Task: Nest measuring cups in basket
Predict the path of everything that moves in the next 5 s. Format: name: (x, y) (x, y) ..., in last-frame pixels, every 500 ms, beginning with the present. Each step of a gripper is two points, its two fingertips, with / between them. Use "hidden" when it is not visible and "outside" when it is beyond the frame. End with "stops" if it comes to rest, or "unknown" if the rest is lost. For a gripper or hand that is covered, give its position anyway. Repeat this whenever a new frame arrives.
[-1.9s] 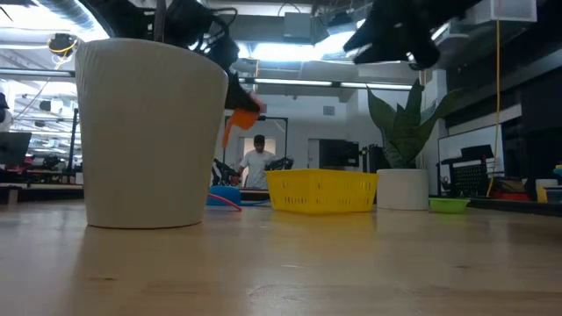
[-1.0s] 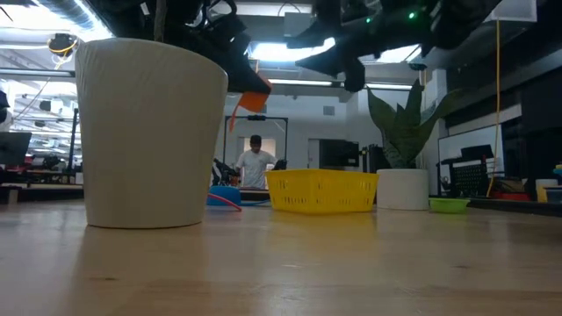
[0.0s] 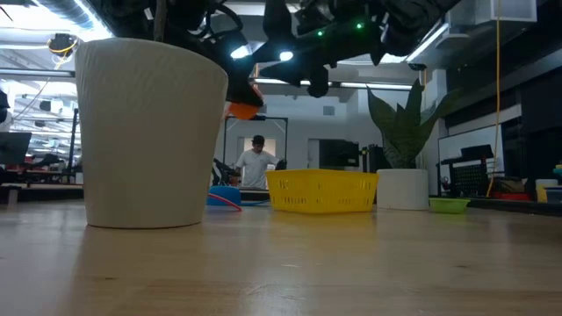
orange measuring cup: (244, 103) (248, 99) (248, 99) (248, 98) (248, 97) (248, 97) (250, 98) (252, 100) (259, 103) (290, 87) (338, 60)
robot's right gripper: (251, 67)/(261, 79) (253, 83)/(264, 94) (254, 87)/(265, 98) (257, 90)/(262, 95) (259, 92)/(259, 92) (260, 93)/(261, 93) (264, 94)/(264, 94) (266, 93)/(266, 93) (273, 105)/(273, 105) (302, 75)/(302, 75) (369, 46)/(369, 46)

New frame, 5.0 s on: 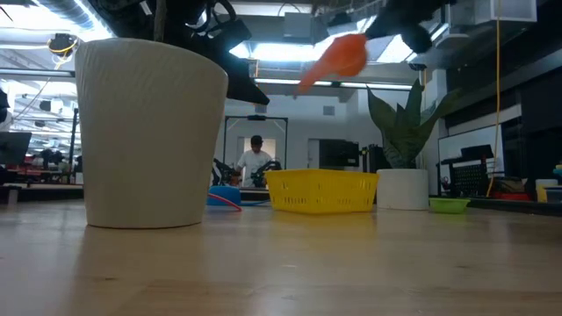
orange measuring cup: (338, 60) hidden hidden hidden hidden hidden (560, 105) (560, 106) hidden hidden hidden
robot's right gripper: (369, 46)/(369, 46) (483, 20)/(483, 20) outside outside outside outside outside outside outside outside (510, 107)/(507, 112)

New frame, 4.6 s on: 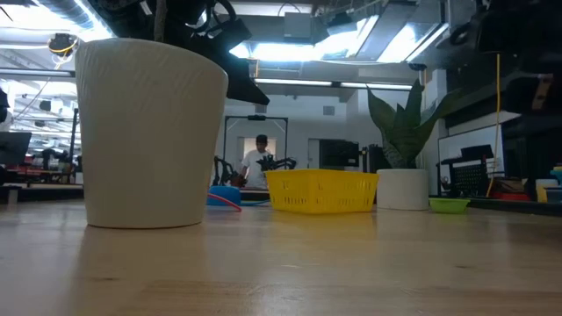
robot's left gripper: (266, 100)/(269, 102) (264, 101)/(268, 102) (247, 113)/(259, 110) (242, 117)/(254, 114) (248, 116)/(259, 113) (247, 116)/(261, 112) (232, 143)/(240, 144) (224, 157)/(230, 158) (219, 187)/(224, 193) (222, 195)/(227, 202) (221, 196)/(227, 201)
robot's right gripper: outside (500, 111)/(497, 117) (495, 114)/(492, 119) stops

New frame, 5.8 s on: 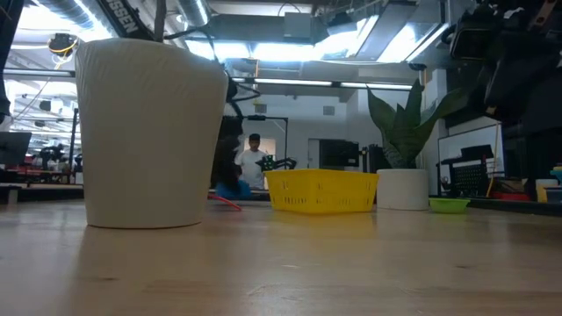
blue measuring cup: (238, 190) (289, 140) (300, 113) (303, 104) (305, 97) (305, 97) (305, 97) (305, 97) (305, 97) (305, 97) (315, 95)
robot's left gripper: (228, 190)/(239, 191) (277, 147)/(286, 134) (289, 127)/(292, 102) (292, 121)/(292, 93) (293, 118)/(293, 86) stops
robot's right gripper: (491, 115)/(488, 119) (459, 80)/(456, 85) (425, 30)/(421, 35) (383, 46)/(382, 48) (359, 47)/(358, 48) (346, 60)/(346, 60) (343, 58)/(342, 59) (342, 56)/(340, 58) (344, 76)/(339, 76) (340, 87)/(337, 87) (343, 90)/(343, 90)

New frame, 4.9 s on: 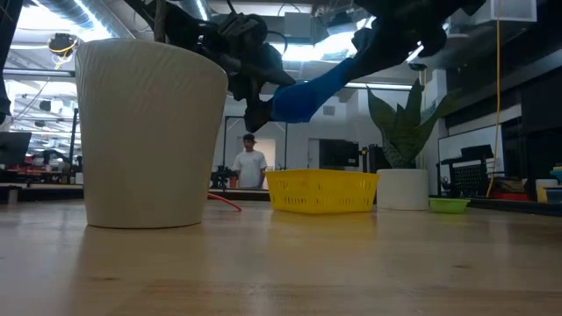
blue measuring cup: (306, 96) (341, 94) (368, 121) (395, 149) (422, 178) (422, 181) (423, 182) (423, 182) (423, 182) (418, 186) (428, 198)
robot's left gripper: (294, 116)/(293, 85) (295, 120)/(294, 92) (299, 122)/(300, 96) (299, 121)/(300, 95) (299, 121)/(300, 95) (299, 121)/(300, 95) (299, 121)/(300, 95) (299, 121)/(300, 95) (298, 127)/(303, 106) (289, 135)/(301, 124) (288, 135)/(301, 124)
robot's right gripper: (342, 90)/(342, 90) (375, 84)/(375, 84) (444, 95)/(444, 96) (436, 101)/(436, 102) (449, 143)/(449, 145) (447, 146)/(447, 149) (450, 149)/(451, 153) (451, 149)/(451, 153) (451, 149)/(451, 153) (453, 149)/(454, 169) (501, 186)/(503, 207)

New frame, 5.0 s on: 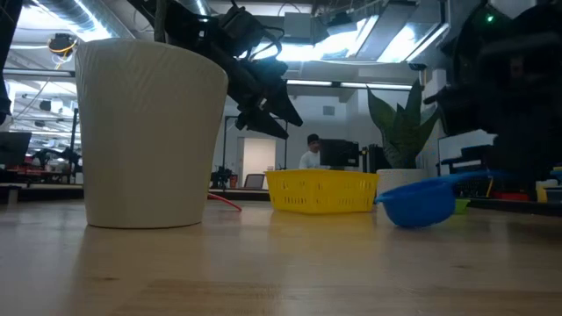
blue measuring cup: (428, 198) (433, 205) (431, 208) (430, 209) (430, 209) (430, 209) (431, 202) (433, 183) (454, 102) hidden hidden
large white plant pot: (150, 132) (150, 132) (150, 132) (149, 132) (145, 132) (141, 132) stops
robot's left gripper: (288, 135)/(301, 124) (289, 135)/(301, 124) (297, 112)/(306, 99) (243, 71)/(245, 63) (198, 94)/(191, 85) (193, 108)/(186, 101) stops
robot's right gripper: (501, 186)/(503, 207) (549, 161)/(549, 184) (449, 76)/(447, 99) (392, 71)/(385, 91) (382, 140)/(368, 147) (392, 199)/(376, 201) (388, 221)/(375, 222) (390, 214)/(389, 215) (407, 139)/(406, 140) (515, 86)/(515, 87) outside

